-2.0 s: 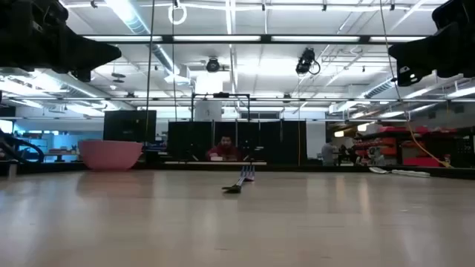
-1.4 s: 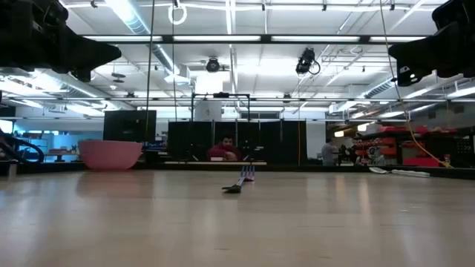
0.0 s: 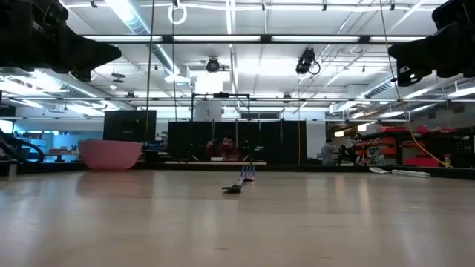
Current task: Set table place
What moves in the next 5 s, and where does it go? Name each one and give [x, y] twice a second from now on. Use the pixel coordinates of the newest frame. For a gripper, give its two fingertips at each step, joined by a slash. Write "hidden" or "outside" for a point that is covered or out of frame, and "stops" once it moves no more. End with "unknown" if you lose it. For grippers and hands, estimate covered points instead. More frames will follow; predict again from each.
pink bowl: [110, 155] [110, 155] [110, 155] [110, 155] [110, 155] [110, 155] [110, 155] [110, 155] [110, 155] [111, 154] [105, 146]
robot's left gripper: [120, 54]/[118, 52] [120, 54]/[118, 52] [120, 54]/[119, 52] [119, 46]/[119, 45] [116, 59]/[116, 59] [122, 88]/[122, 88] [119, 113]/[124, 112] [127, 133]/[138, 133] [127, 142]/[137, 143] [126, 149]/[135, 150] [126, 152]/[127, 152]
robot's right gripper: [388, 54]/[388, 54] [388, 54]/[388, 54] [388, 54]/[388, 54] [388, 54]/[388, 54] [388, 54]/[387, 54] [384, 43]/[384, 43] [384, 44]/[384, 44] [384, 47]/[384, 47] stops

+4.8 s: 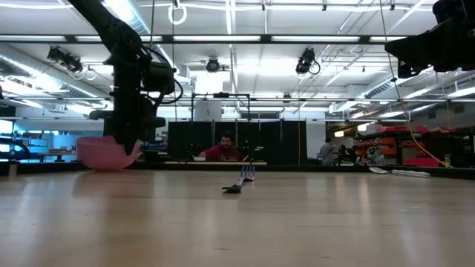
pink bowl: [108, 153] [101, 136] [120, 102] [53, 83] [11, 91] hidden hidden hidden hidden hidden hidden
robot's left gripper: [126, 154]/[129, 154] [122, 132]/[123, 133] [136, 94]/[137, 94] [72, 63]/[73, 63] outside outside outside outside outside outside outside
robot's right gripper: [384, 50]/[384, 50] [385, 52]/[384, 53] [386, 54]/[386, 54] [390, 59]/[389, 59] stops

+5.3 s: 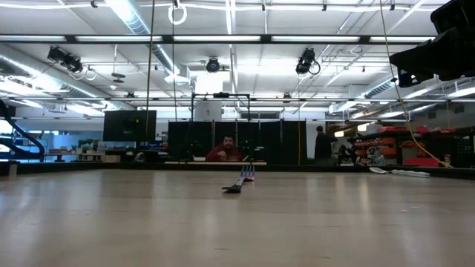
robot's right gripper: [390, 62]/[389, 63] [390, 62]/[389, 63] [389, 63]/[389, 63] [382, 46]/[382, 46] [369, 71]/[369, 71] [383, 93]/[383, 93] [390, 128]/[392, 128] [383, 151]/[391, 149] [381, 158]/[389, 156] [406, 163]/[415, 160] [417, 177]/[426, 173]

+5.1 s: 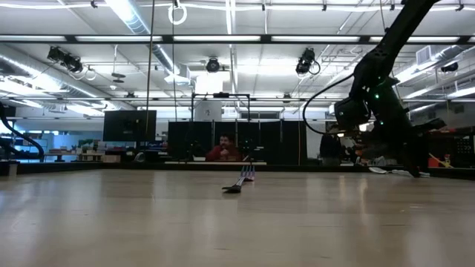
white-handled spoon: [400, 172] [395, 172] [393, 172] [383, 163] [357, 138] [334, 114] [319, 98] [305, 81] stops
robot's left gripper: outside outside outside outside outside outside [218, 18]/[230, 9] [273, 43]/[284, 36] [297, 72]/[305, 68] [297, 72]/[305, 67] [300, 77]/[307, 72]
robot's right gripper: [416, 177]/[425, 173] [416, 178]/[420, 176] [418, 177]/[420, 177] [403, 169]/[405, 169] [381, 142]/[382, 142] [344, 120]/[345, 121] [325, 103]/[326, 104] [324, 100]/[325, 101] stops

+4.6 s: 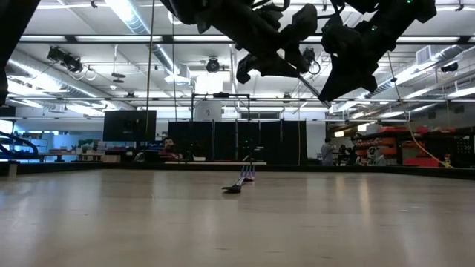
white-handled spoon: [304, 81] [304, 81] [304, 81] [304, 82] [304, 81] [306, 79] [307, 77] [308, 76] [303, 84] [286, 84] hidden
robot's left gripper: [297, 72]/[305, 67] [299, 77]/[306, 73] [301, 77]/[307, 73] [297, 82]/[303, 78] [300, 79]/[304, 75] [300, 76]/[305, 72] [302, 72]/[305, 69] [303, 70]/[305, 68] [303, 71]/[305, 69] [297, 78]/[299, 77] [241, 46]/[242, 45]
robot's right gripper: [322, 100]/[323, 100] [323, 98]/[323, 99] [324, 96]/[324, 97] [324, 96]/[325, 97] [324, 96]/[325, 97] [324, 96]/[325, 97] [324, 96]/[325, 97] [324, 96]/[325, 97] [324, 96]/[325, 98] [330, 100]/[332, 103] [335, 102]/[337, 106]

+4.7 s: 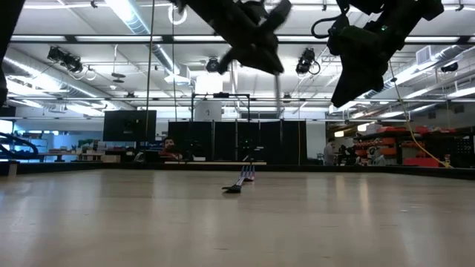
robot's left gripper: [283, 70]/[285, 69] [213, 18]/[214, 16] outside outside outside outside outside outside outside outside outside
robot's right gripper: [334, 102]/[336, 105] [333, 99]/[335, 103] [316, 42]/[312, 52] [317, 33]/[311, 43] stops

